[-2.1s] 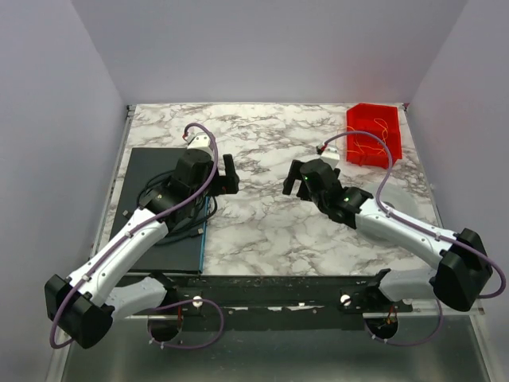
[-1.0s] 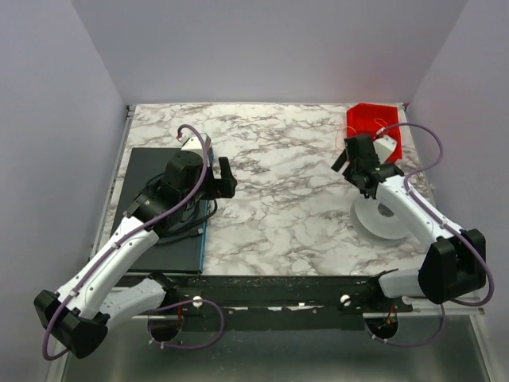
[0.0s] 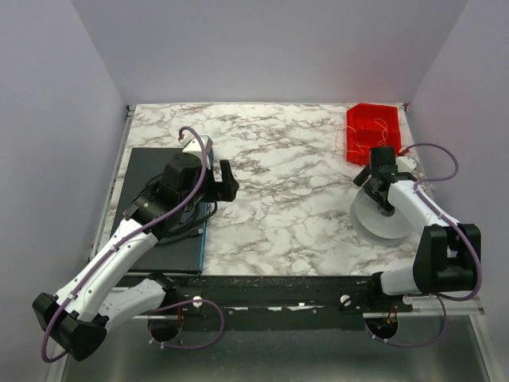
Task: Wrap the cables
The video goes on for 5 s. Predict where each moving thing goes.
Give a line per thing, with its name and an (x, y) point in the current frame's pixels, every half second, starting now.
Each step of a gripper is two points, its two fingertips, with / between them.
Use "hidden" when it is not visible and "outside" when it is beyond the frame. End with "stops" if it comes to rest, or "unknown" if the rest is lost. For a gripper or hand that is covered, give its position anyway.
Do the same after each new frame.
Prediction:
white spool: (385, 216) (383, 213) (334, 183) (265, 169) (251, 174) (254, 177) (251, 178) (247, 178) (241, 178) stops
robot's left gripper: (210, 183)/(238, 184) (213, 188)/(240, 187) (220, 193)/(246, 190) (209, 184)/(236, 178) (214, 179)/(240, 174) (219, 178)/(246, 172) (243, 175)/(244, 175) (233, 175)/(233, 175) (217, 177)/(243, 175) (213, 171)/(243, 168) (200, 161)/(232, 156)
robot's right gripper: (364, 185)/(384, 202) (358, 189)/(375, 202) (319, 159)/(331, 172) (264, 152)/(266, 163) (255, 159)/(253, 169) (257, 163)/(255, 173) (254, 163)/(253, 173) (256, 164)/(265, 173) (283, 140)/(303, 149) (315, 117)/(337, 130) (333, 110)/(347, 121)

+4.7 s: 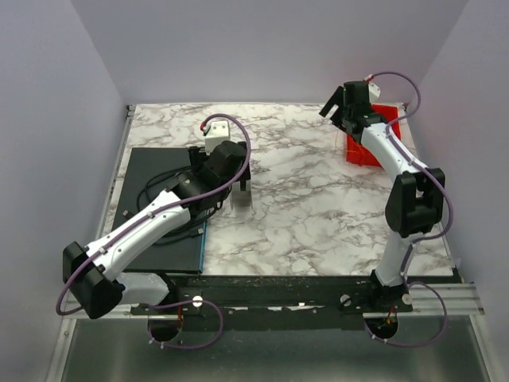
thin yellow cable: (368, 140) (368, 140) (368, 140) (368, 140) (368, 140) (368, 140) (366, 138) (356, 126) (350, 120) (320, 146) (301, 174)
robot's left gripper: (210, 166)/(241, 163) (198, 159)/(230, 154) (197, 159)/(229, 155) (191, 163)/(224, 159) (186, 165)/(219, 161) (180, 165)/(213, 161) (174, 158)/(208, 154) (173, 155)/(207, 150) (175, 157)/(208, 152) (184, 165)/(216, 161) (187, 176)/(218, 173)
robot's right gripper: (325, 112)/(346, 126) (332, 115)/(345, 127) (337, 116)/(347, 129) (337, 121)/(344, 134) (339, 124)/(343, 133) (342, 127)/(342, 127) (349, 118)/(349, 118) (354, 73)/(354, 73) (363, 32)/(363, 32) (301, 101)/(301, 101) (311, 162)/(326, 173)

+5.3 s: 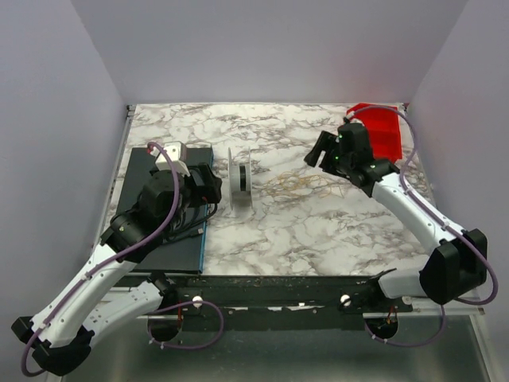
thin yellow cable: (301, 185) (310, 207) (310, 208) (310, 208) (309, 209) (304, 208) (293, 203) (282, 200) (277, 201) stops
robot's left gripper: (190, 182)/(220, 179) (189, 183)/(219, 179) (187, 185)/(217, 182) (187, 185)/(217, 182) (188, 185)/(218, 181) (190, 184)/(220, 180) (198, 188)/(227, 185) (206, 193)/(233, 189) (207, 197)/(233, 193) (214, 196)/(239, 192) (220, 197)/(246, 194)
robot's right gripper: (307, 159)/(325, 165) (282, 186)/(289, 186) (277, 187)/(283, 186) (271, 202)/(279, 200) (268, 206)/(278, 202) (276, 192)/(276, 192) (267, 180)/(267, 180) (249, 178)/(249, 178) (233, 175)/(233, 175) stops

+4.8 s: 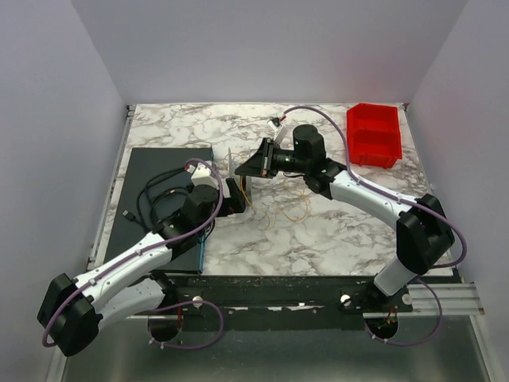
white spool: (240, 178) (240, 178) (240, 178) (240, 178) (240, 178) (240, 177) (241, 179) (243, 187) (242, 185) (235, 169) (227, 154)
thin yellow cable: (276, 201) (276, 201) (276, 202) (277, 202) (277, 203) (278, 204) (279, 201) (282, 194) (282, 187) (273, 190) (266, 191)
robot's left gripper: (220, 196)/(245, 193) (220, 197)/(246, 193) (222, 196)/(245, 193) (224, 197)/(242, 194) (226, 197)/(241, 195) (232, 196)/(235, 195) (229, 197)/(229, 197) (228, 195)/(228, 195) (224, 193)/(224, 193) (217, 175)/(217, 175) (212, 165)/(212, 165)
robot's right gripper: (236, 172)/(236, 172) (233, 174)/(233, 174) (236, 177)/(236, 177) (236, 178)/(236, 178) (238, 179)/(238, 179) (243, 181)/(243, 181) (252, 170)/(252, 170) (271, 151)/(273, 150) (269, 160)/(274, 160) (256, 188)/(261, 188) (245, 207)/(248, 208)

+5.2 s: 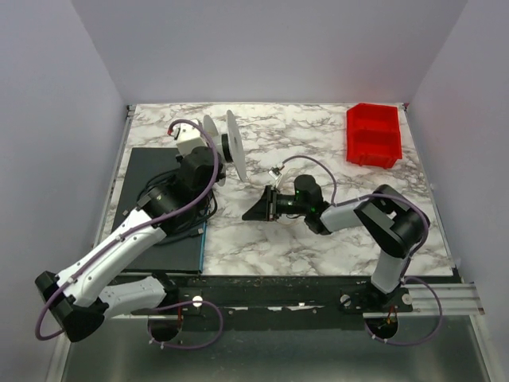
white spool: (224, 147) (227, 150) (242, 167) (249, 175) (247, 165) (243, 157) (242, 157) (243, 161) (252, 174) (253, 171) (248, 151)
thin yellow cable: (264, 191) (267, 187) (273, 183) (275, 181) (273, 179) (264, 175) (260, 172) (258, 172) (263, 179) (258, 169) (251, 158)
robot's left gripper: (212, 158)/(212, 158) (218, 154)/(218, 154) (233, 169)/(233, 169) (232, 179)/(232, 179) (227, 167)/(227, 167) (220, 153)/(220, 153) (223, 152)/(223, 152) (232, 162)/(232, 162) (236, 173)/(236, 173) (234, 172)/(234, 172) (227, 152)/(227, 152)
robot's right gripper: (242, 218)/(244, 218) (251, 199)/(251, 199) (269, 150)/(269, 150) (285, 146)/(288, 145) (267, 172)/(269, 172) (248, 213)/(249, 212) (250, 202)/(250, 202) (267, 157)/(268, 157) (285, 148)/(286, 148) (276, 166)/(278, 165) (258, 186)/(259, 186)

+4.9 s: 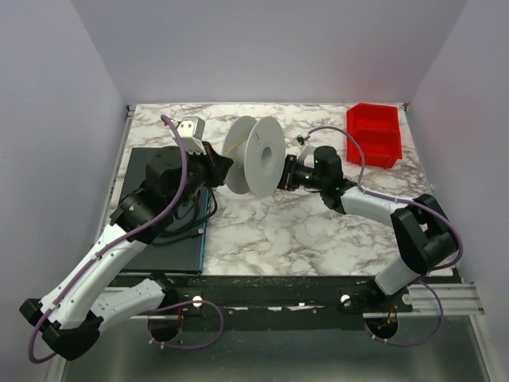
white spool: (254, 156) (234, 138) (227, 138) (240, 146) (250, 156) (249, 173) (248, 182) (249, 181) (255, 171) (259, 162) (255, 154)
thin yellow cable: (254, 160) (242, 154) (236, 148) (246, 152) (253, 159) (251, 172) (251, 178) (251, 177) (255, 169) (257, 160) (254, 154)
robot's left gripper: (231, 159)/(231, 159) (218, 145)/(218, 145) (216, 144)/(216, 144) (233, 153)/(233, 153) (238, 155)/(238, 155) (241, 165)/(241, 165) (234, 177)/(234, 177) (235, 174)/(235, 174) (239, 167)/(239, 167) (241, 159)/(241, 159) (237, 154)/(237, 154)
robot's right gripper: (262, 182)/(263, 182) (247, 198)/(248, 198) (257, 178)/(257, 178) (269, 163)/(270, 162) (268, 164)/(269, 163) (273, 157)/(274, 157) (282, 147)/(285, 146) (284, 153)/(287, 152) (276, 170)/(279, 170) (269, 182)/(272, 182) (271, 188)/(272, 188)

